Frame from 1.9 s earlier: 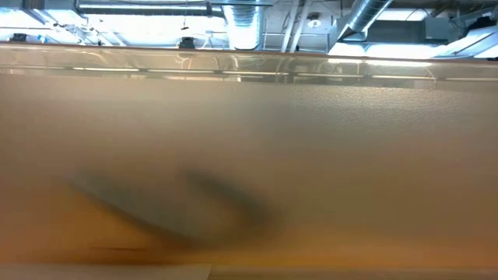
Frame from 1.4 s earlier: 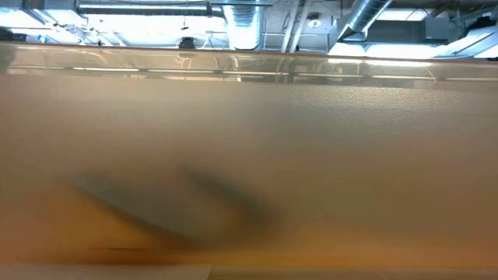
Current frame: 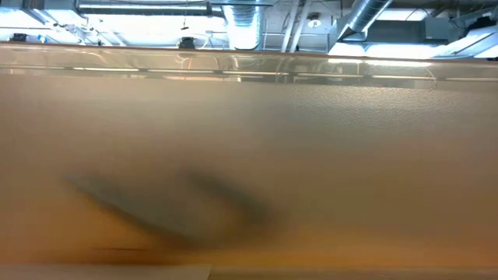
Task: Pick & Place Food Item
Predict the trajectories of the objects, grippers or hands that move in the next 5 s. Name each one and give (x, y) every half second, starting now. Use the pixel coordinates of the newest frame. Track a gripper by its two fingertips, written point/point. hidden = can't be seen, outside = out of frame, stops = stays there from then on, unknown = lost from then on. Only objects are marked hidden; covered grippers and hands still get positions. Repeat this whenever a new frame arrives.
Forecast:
green and red snack pouch: hidden hidden hidden hidden hidden hidden (36, 43) (100, 32) (149, 17) (182, 16) (195, 46)
left gripper: outside outside outside outside outside outside (39, 45)/(39, 25) (100, 34)/(100, 15) (149, 19)/(149, 4) (182, 17)/(182, 3) (189, 45)/(195, 28)

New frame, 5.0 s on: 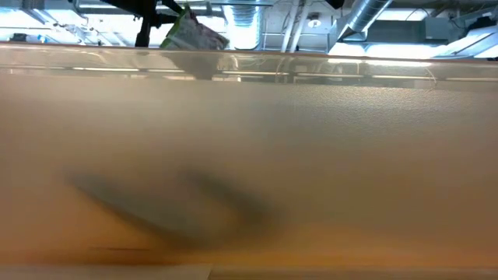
left gripper: (189, 45)/(195, 28) (174, 78)/(181, 66) (162, 101)/(172, 90) (158, 108)/(174, 96) (156, 109)/(182, 92) (156, 109)/(187, 89) (156, 91)/(178, 77) (104, 80)/(126, 76) (91, 127)/(119, 123) (121, 121)/(147, 117) (146, 119)/(168, 115)

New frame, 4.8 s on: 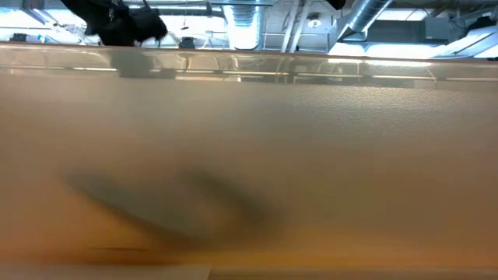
left gripper: (140, 117)/(163, 113) (155, 122)/(175, 119) (165, 118)/(184, 115) (170, 115)/(188, 111) (182, 79)/(190, 73) (196, 34)/(191, 27) (240, 22)/(246, 16) (253, 74)/(265, 68) (254, 113)/(273, 108) (244, 126)/(268, 122) (242, 130)/(263, 127)
right gripper: outside outside outside outside outside (308, 18)/(307, 6) (314, 20)/(311, 9) (320, 23)/(316, 11) stops

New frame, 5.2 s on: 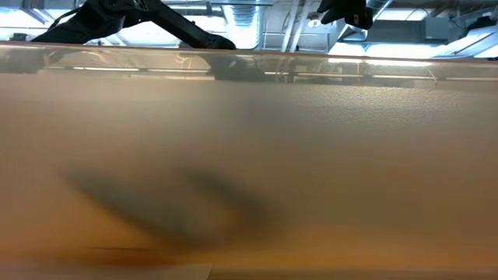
blue and white snack pouch: hidden hidden hidden hidden hidden hidden hidden (286, 48) (286, 48) (289, 40) (296, 12)
left gripper: (241, 132)/(261, 129) (245, 132)/(257, 129) (241, 135)/(252, 132) (249, 123)/(260, 120) (259, 108)/(269, 104) (267, 93)/(277, 88) (275, 77)/(284, 71) (282, 61)/(291, 54) (284, 58)/(293, 51) (286, 48)/(295, 40) (293, 21)/(301, 14)
right gripper: (321, 23)/(317, 12) (321, 23)/(317, 12) (321, 23)/(317, 12) (316, 19)/(313, 8) (310, 14)/(307, 3) (301, 13)/(298, 4) (292, 14)/(288, 6) (283, 14)/(278, 9) (292, 22)/(286, 17) (303, 18)/(297, 12) outside

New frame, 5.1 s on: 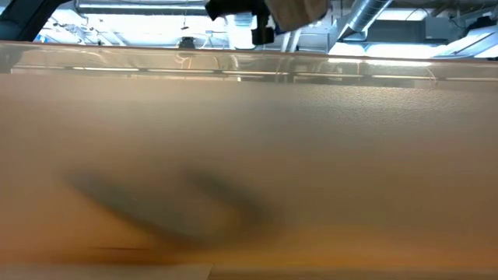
blue and white snack pouch: (298, 6) (300, 1) (300, 0) hidden hidden hidden (295, 11) (231, 28) (185, 56) (174, 89) (174, 98)
left gripper: (294, 16)/(302, 8) (297, 3)/(305, 0) outside outside outside outside outside outside outside outside outside
right gripper: outside outside outside outside outside outside outside outside (195, 45)/(191, 39) (188, 82)/(182, 76) (195, 98)/(187, 93)

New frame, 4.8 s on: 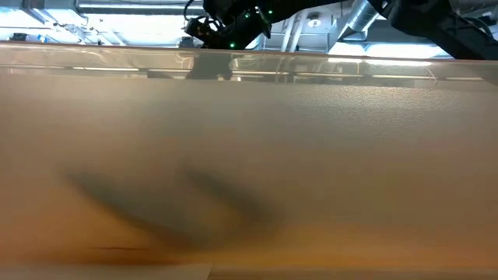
left gripper: outside outside outside outside outside outside outside outside (80, 25)/(81, 16) (79, 66)/(95, 58) (101, 119)/(131, 113)
right gripper: (191, 93)/(184, 88) (201, 105)/(191, 101) (207, 109)/(189, 105) (210, 110)/(187, 107) (204, 70)/(188, 62) outside outside outside outside outside outside

